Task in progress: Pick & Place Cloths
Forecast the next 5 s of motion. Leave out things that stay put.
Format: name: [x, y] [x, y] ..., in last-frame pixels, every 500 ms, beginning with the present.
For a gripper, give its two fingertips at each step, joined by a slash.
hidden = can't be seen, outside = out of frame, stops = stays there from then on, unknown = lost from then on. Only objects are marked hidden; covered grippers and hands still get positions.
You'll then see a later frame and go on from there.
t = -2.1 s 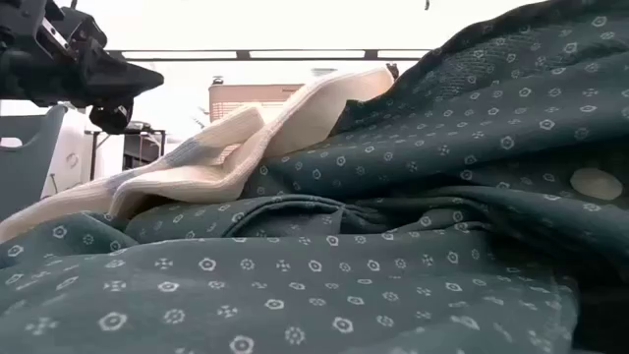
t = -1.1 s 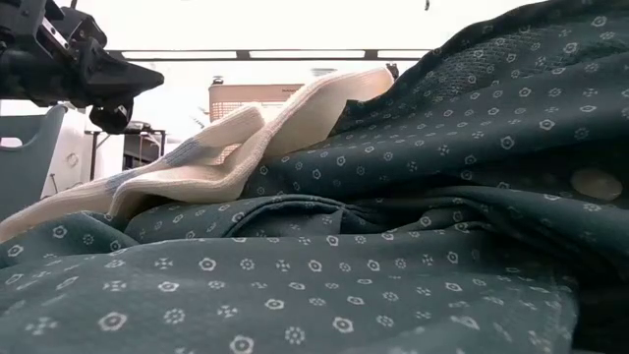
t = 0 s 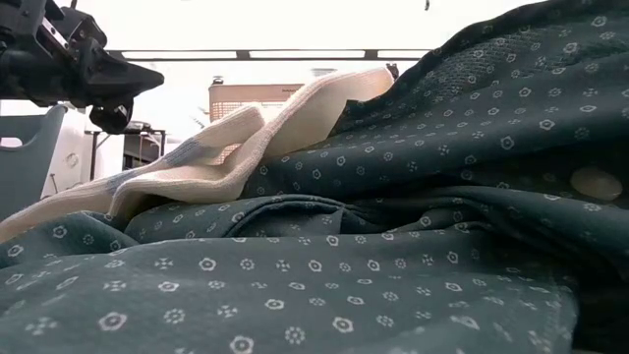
left gripper: [163, 79]/[160, 82] [163, 79]/[160, 82] [164, 59]/[161, 63] outside [166, 2]/[158, 20] [230, 53]/[230, 79] [272, 108]/[262, 122] [279, 145]/[263, 149] [272, 147]/[260, 149] [266, 147]/[257, 149] [267, 178]/[253, 179]

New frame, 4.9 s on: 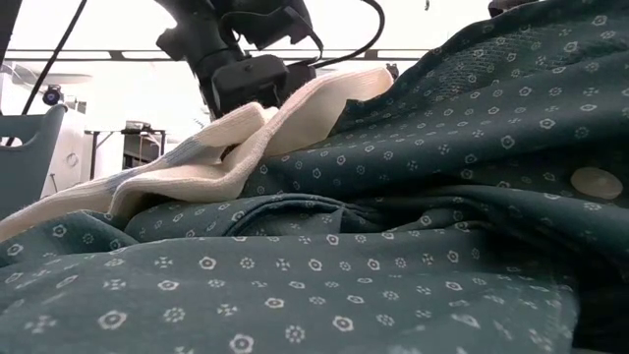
left gripper: [268, 177]/[253, 178] [261, 184]/[255, 185] [294, 122]/[277, 136] [283, 149]/[267, 155] [273, 151]/[266, 152] [286, 89]/[276, 94] outside outside outside outside [218, 144]/[201, 159]

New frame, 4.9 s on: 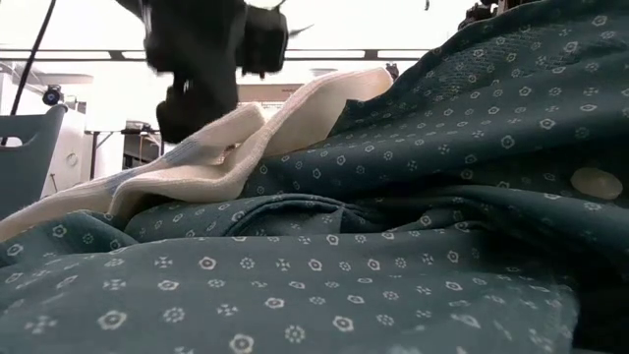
cream sock with blue patch: [239, 150] [236, 150] [209, 90] hidden hidden hidden hidden hidden hidden hidden hidden
left gripper: [218, 140]/[199, 157] [218, 160]/[209, 164] outside outside outside outside outside outside [262, 10]/[261, 13] [267, 13]/[262, 20] [275, 2]/[262, 26]
right gripper: outside outside outside outside outside outside outside outside [473, 156]/[466, 159] [464, 143]/[459, 146] [435, 87]/[431, 90]

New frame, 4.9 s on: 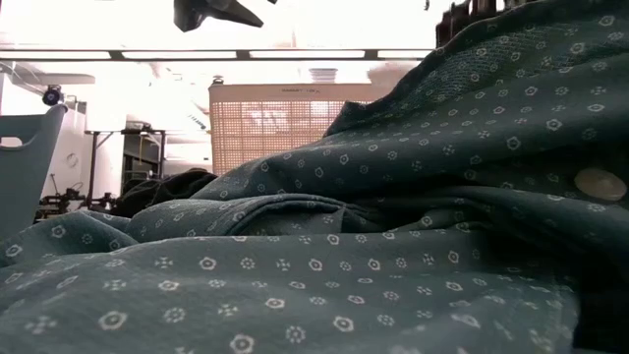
white sock: [403, 96] [367, 53] [325, 37] [283, 22] hidden hidden hidden hidden hidden hidden hidden
right gripper: [435, 87]/[431, 90] outside outside outside outside outside outside outside outside [288, 10]/[289, 14] [287, 8]/[289, 12]

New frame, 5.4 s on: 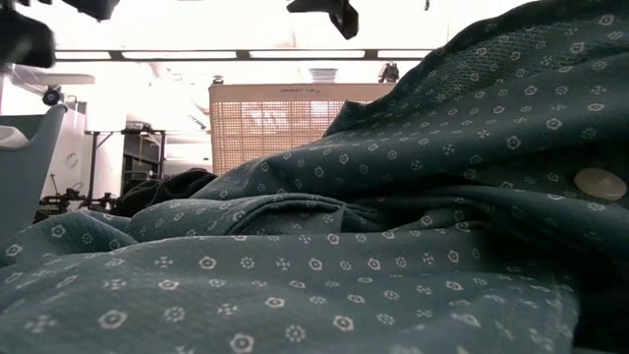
dark red cloth: hidden hidden hidden hidden hidden hidden hidden [318, 88] [303, 77] [288, 41] [335, 17]
left gripper: outside [111, 68]/[94, 101] [215, 26]/[201, 61] [263, 0]/[263, 4] outside outside outside outside outside outside outside
right gripper: [287, 7]/[289, 11] [346, 51]/[349, 58] [396, 73]/[366, 63] [416, 101]/[371, 100] [412, 130]/[364, 122] [403, 162]/[370, 158] [387, 147]/[373, 146] outside outside outside outside

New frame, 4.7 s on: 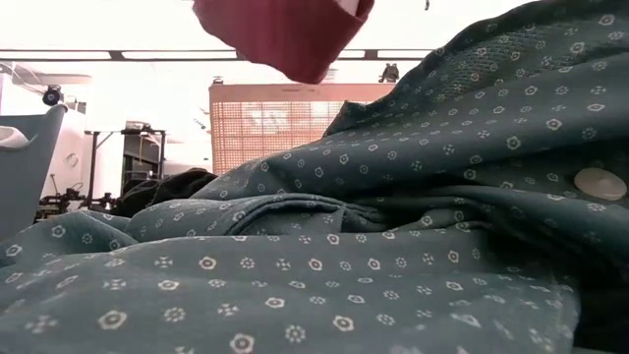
dark red cloth: [285, 22] [368, 14] [450, 15] hidden hidden hidden hidden hidden hidden hidden hidden

